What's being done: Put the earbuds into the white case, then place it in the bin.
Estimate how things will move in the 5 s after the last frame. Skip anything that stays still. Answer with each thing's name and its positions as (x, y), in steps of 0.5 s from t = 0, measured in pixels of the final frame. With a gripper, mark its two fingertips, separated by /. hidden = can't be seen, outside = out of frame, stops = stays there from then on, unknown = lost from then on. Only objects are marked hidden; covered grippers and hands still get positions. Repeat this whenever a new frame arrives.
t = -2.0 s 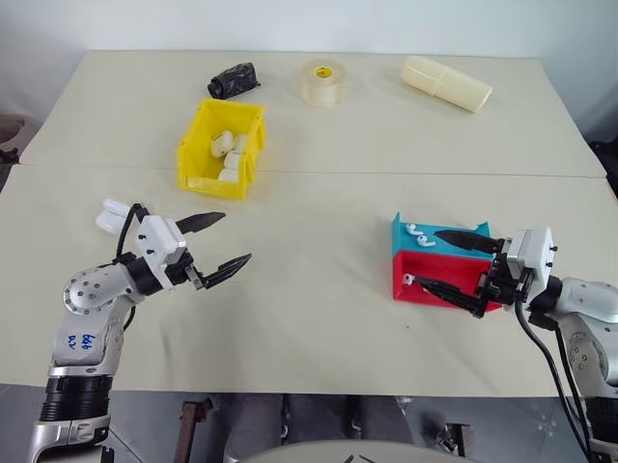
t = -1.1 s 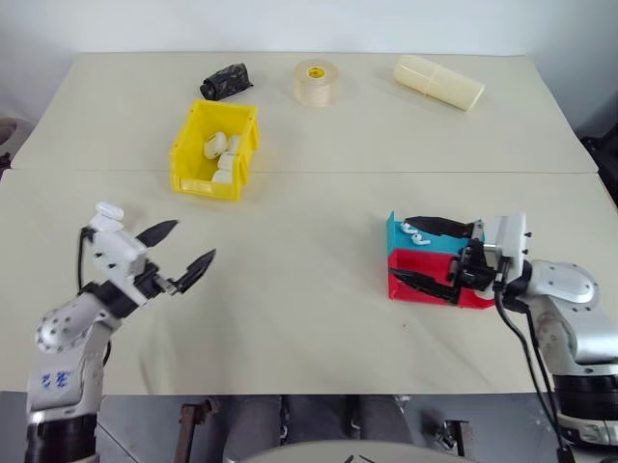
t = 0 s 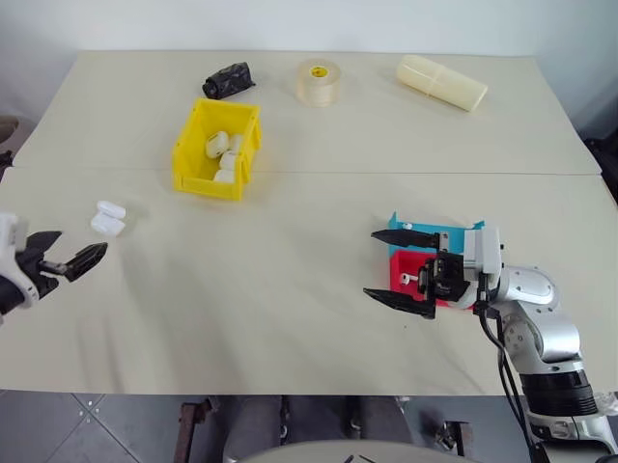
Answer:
white earbud case: (112, 217) (103, 220) (101, 219) (105, 220) (146, 230) (245, 248) (330, 269) (343, 279) (353, 287) (360, 292) (360, 293)
left gripper: (63, 232)/(107, 243) (82, 210)/(118, 226) (87, 217)/(120, 232) (96, 221)/(122, 234) (138, 228)/(164, 246) (236, 237)/(265, 268) (326, 245)/(344, 293) (340, 255)/(356, 305) (352, 263)/(365, 314) (358, 266)/(372, 319) (358, 267)/(372, 320)
right gripper: (371, 234)/(363, 289) (373, 231)/(364, 286) (374, 230)/(364, 283) (375, 229)/(364, 282) (385, 233)/(373, 285) (424, 245)/(407, 294) (482, 272)/(457, 318) (469, 274)/(447, 315) (448, 268)/(430, 305) (440, 270)/(426, 300) (436, 274)/(425, 296)

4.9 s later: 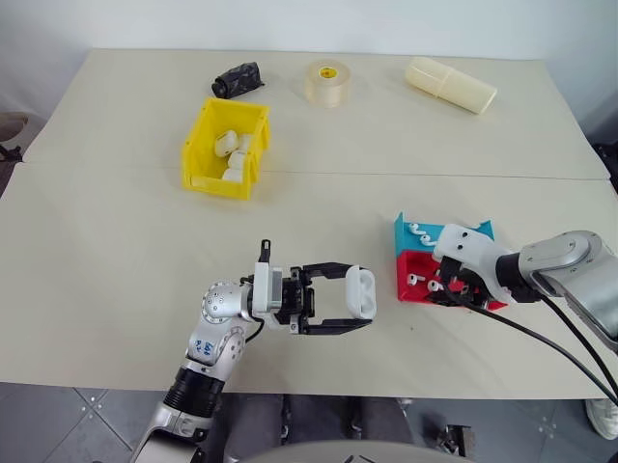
white earbud case: (360, 293) (358, 291) (355, 285) (352, 270) (349, 255) (349, 251) (350, 252) (338, 253) (332, 257) (339, 259) (345, 259)
white earbud: (436, 288) (436, 286) (425, 276) (398, 253) (371, 231) (358, 229) (354, 235) (343, 242) (337, 246) (343, 248) (349, 249)
left gripper: (358, 267)/(373, 320) (356, 265)/(370, 319) (353, 259)/(367, 313) (348, 247)/(364, 299) (344, 235)/(362, 285) (344, 232)/(362, 281) (344, 234)/(361, 283) (332, 235)/(350, 282) (327, 238)/(345, 282) (333, 241)/(352, 284) (338, 240)/(358, 284)
right gripper: (436, 273)/(425, 297) (433, 278)/(427, 292) (422, 270)/(417, 280) (396, 245)/(390, 257) (371, 221)/(363, 234) (359, 219)/(350, 231) (358, 221)/(348, 238) (407, 218)/(382, 260) (484, 246)/(462, 294) (460, 211)/(441, 250) (440, 204)/(426, 236)

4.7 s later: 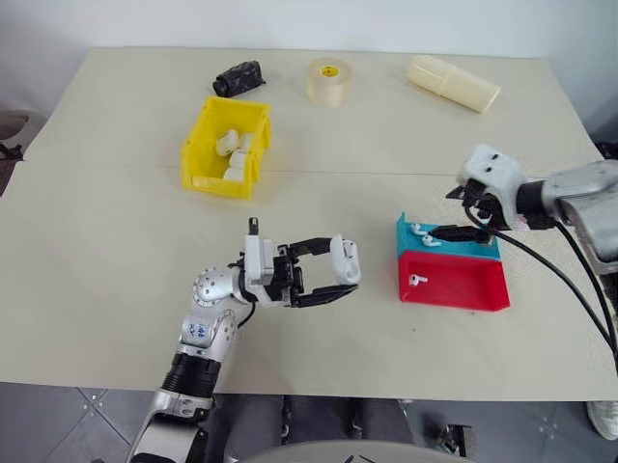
white earbud case: (346, 260) (345, 259) (344, 257) (344, 255) (345, 254) (345, 254) (345, 254) (344, 254) (343, 253) (342, 238) (349, 221)
white earbud: (350, 250) (349, 248) (348, 247) (348, 245) (349, 243) (349, 243) (349, 243) (348, 243) (347, 242) (346, 228) (354, 211)
white earbud: (416, 231) (416, 231) (416, 232) (416, 232) (414, 232) (413, 232) (412, 231) (412, 228) (414, 225) (409, 207) (391, 197)
white earbud: (428, 241) (428, 240) (428, 240) (433, 242) (447, 250) (447, 250) (447, 250) (447, 250) (447, 250) (447, 250) hidden
left gripper: (339, 241)/(358, 286) (338, 240)/(358, 284) (337, 239)/(358, 281) (337, 237)/(359, 279) (337, 235)/(359, 278) (337, 235)/(360, 277) (337, 234)/(360, 277) (336, 234)/(358, 278) (336, 234)/(357, 277) (334, 221)/(357, 264) (341, 207)/(364, 247)
right gripper: (445, 197)/(428, 232) (437, 209)/(425, 238) (428, 222)/(423, 243) (424, 229)/(422, 245) (423, 235)/(421, 243) (421, 230)/(414, 245) (415, 222)/(405, 245) (410, 225)/(404, 239) (413, 223)/(408, 233) (408, 201)/(403, 213) (392, 190)/(385, 203)

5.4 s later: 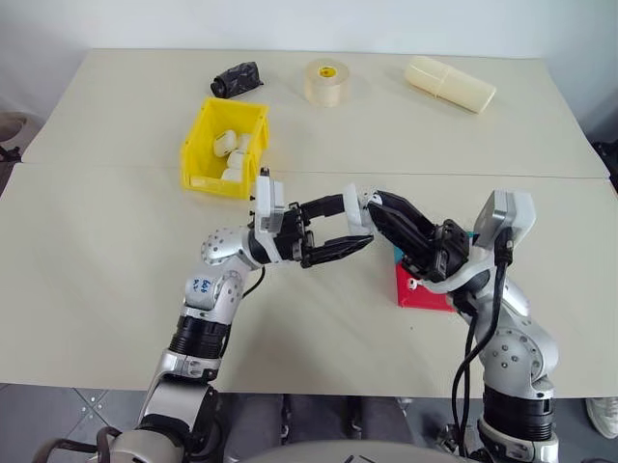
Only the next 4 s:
white earbud case: (359, 210) (362, 208) (357, 209) (357, 237) (356, 264) (318, 258) (231, 211) (207, 154) (218, 144)
white earbud: (373, 200) (372, 214) (366, 218) hidden hidden hidden hidden hidden hidden
left gripper: (351, 198)/(374, 236) (354, 197)/(375, 236) (350, 197)/(373, 237) (353, 221)/(367, 261) (357, 245)/(362, 286) (317, 242)/(326, 275) (222, 204)/(248, 220) (192, 146)/(226, 154) (200, 127)/(237, 135)
right gripper: (376, 192)/(367, 205) (377, 206)/(367, 219) (371, 229)/(354, 257) (360, 246)/(350, 265) (350, 264)/(345, 273) (367, 260)/(359, 274) (397, 229)/(379, 268) (404, 212)/(380, 259) (404, 207)/(379, 255)

